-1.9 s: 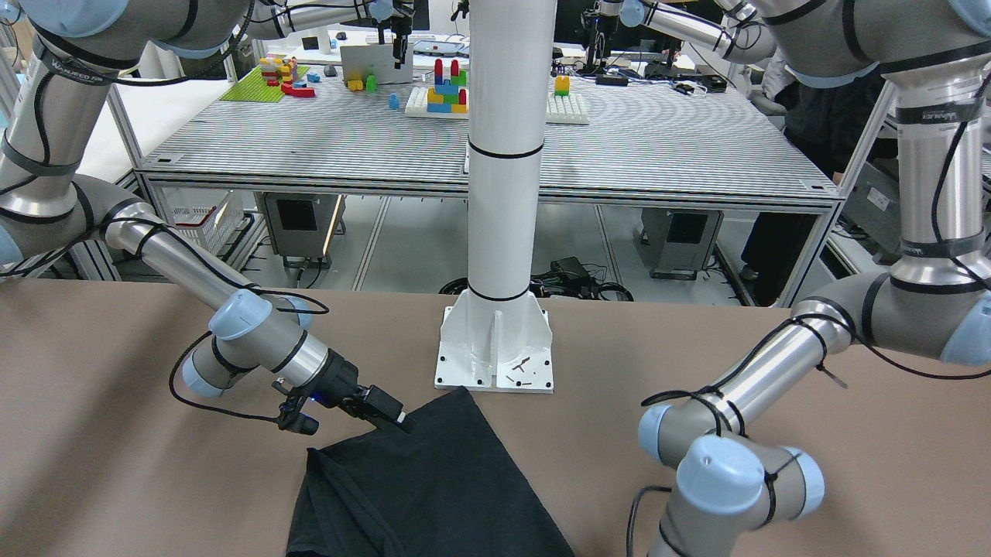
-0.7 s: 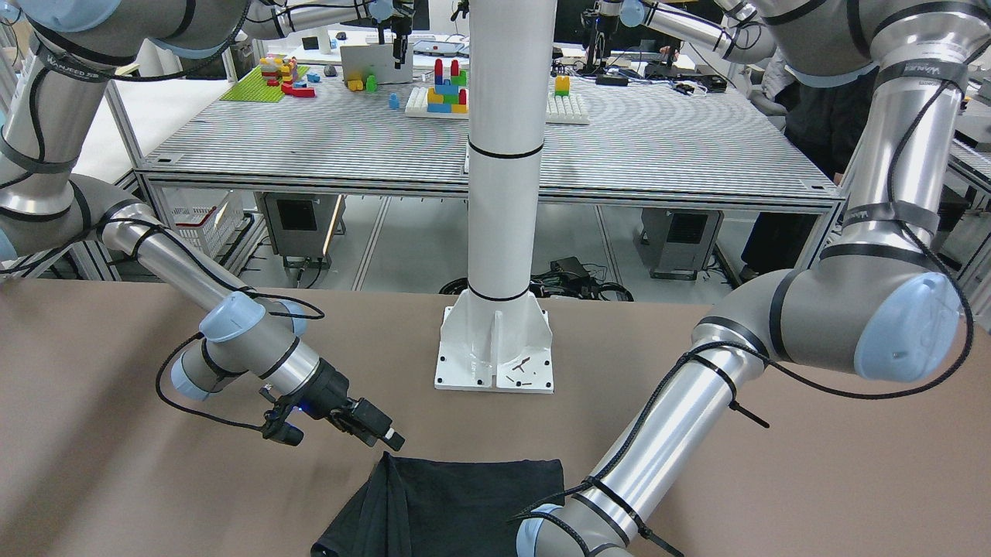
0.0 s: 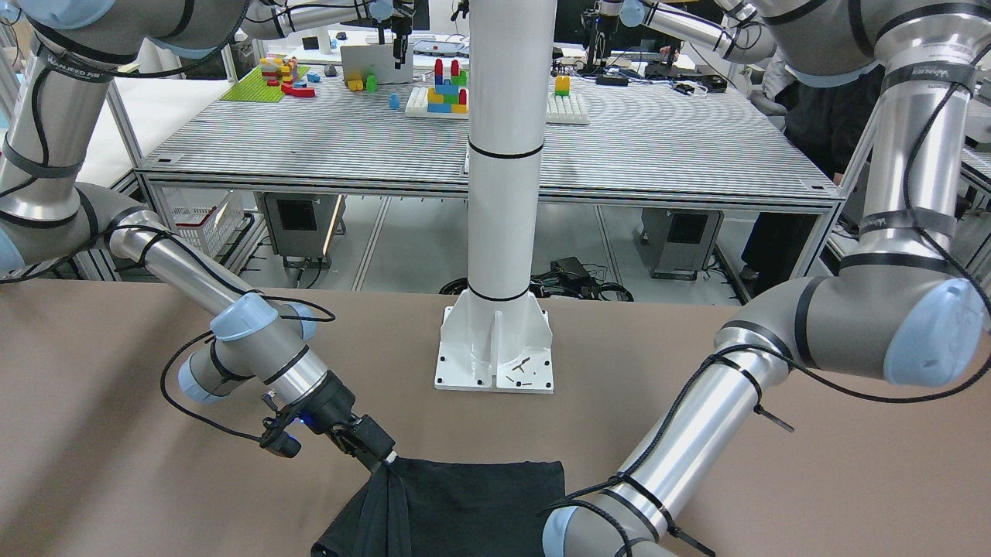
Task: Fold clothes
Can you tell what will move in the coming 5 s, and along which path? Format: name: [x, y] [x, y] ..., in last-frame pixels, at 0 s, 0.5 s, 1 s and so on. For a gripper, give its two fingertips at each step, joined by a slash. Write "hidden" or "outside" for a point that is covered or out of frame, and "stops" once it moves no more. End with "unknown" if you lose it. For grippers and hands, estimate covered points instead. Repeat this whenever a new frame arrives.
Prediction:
black garment: [455, 518] [455, 518] [455, 518] [455, 518] [455, 518] [455, 518] [455, 518] [455, 518] [449, 514] [443, 508] [438, 504]
left gripper: [389, 464]/[387, 460] [399, 472]/[386, 470] [410, 481]/[385, 480] [412, 484]/[386, 484] [401, 481]/[390, 479] [398, 479]/[392, 477] [399, 478]/[393, 476] [399, 477]/[393, 475] [388, 463]/[382, 462] [376, 447]/[370, 447] [369, 436]/[359, 438]

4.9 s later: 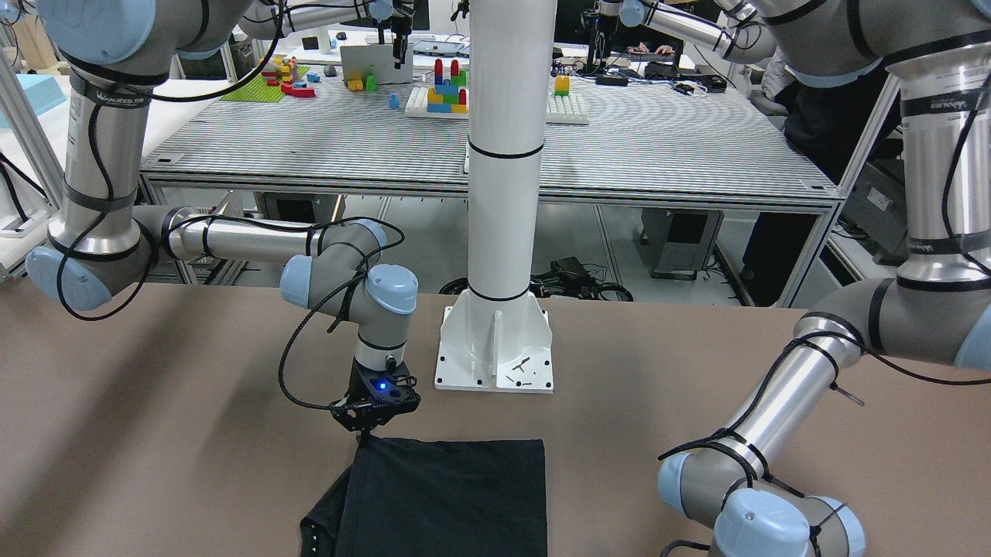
left gripper: [367, 436]/[361, 436] [374, 436]/[353, 441] [388, 443]/[351, 443] [405, 454]/[355, 443] [403, 458]/[369, 438] [399, 461]/[374, 440] [395, 463]/[376, 444] [390, 465]/[377, 449] [388, 463]/[378, 450] [386, 459]/[379, 449] [384, 454]/[379, 449]

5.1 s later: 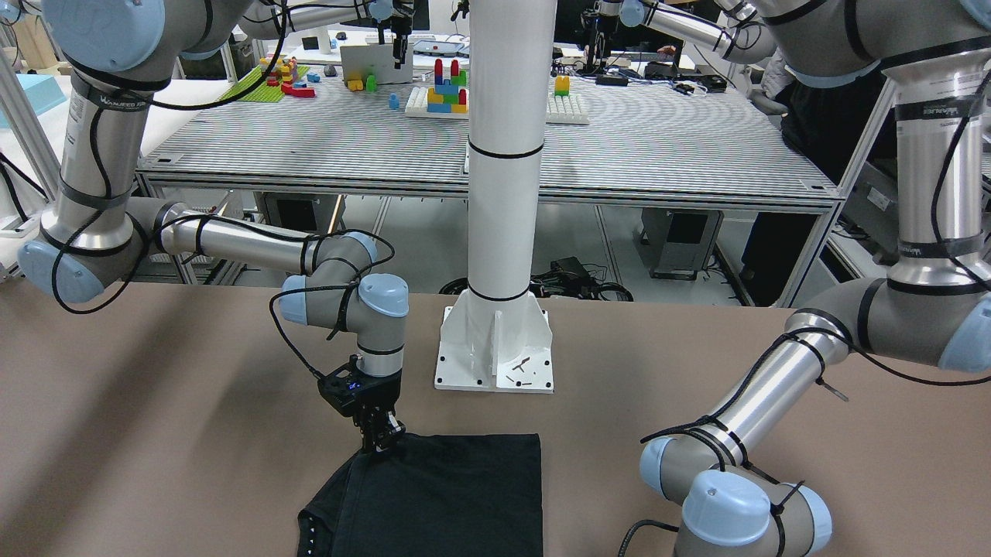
black garment: [434, 501] [437, 500] [441, 498] [441, 496] [440, 495] [438, 494] [437, 494] [437, 494] [437, 486] [438, 478] [435, 527]
left gripper: [384, 453]/[379, 449] [388, 443]/[383, 439] [391, 433]/[387, 430] [393, 428]/[388, 425] [393, 425]/[388, 422] [391, 425]/[387, 422] [390, 425]/[386, 422] [390, 425]/[386, 422] [384, 416]/[380, 413] [378, 405]/[373, 402] outside
right gripper: outside outside outside outside [555, 505]/[586, 495] [540, 465]/[567, 464] [532, 437]/[553, 442] [541, 435]/[549, 440] [543, 419]/[549, 423] [543, 401]/[550, 404] outside

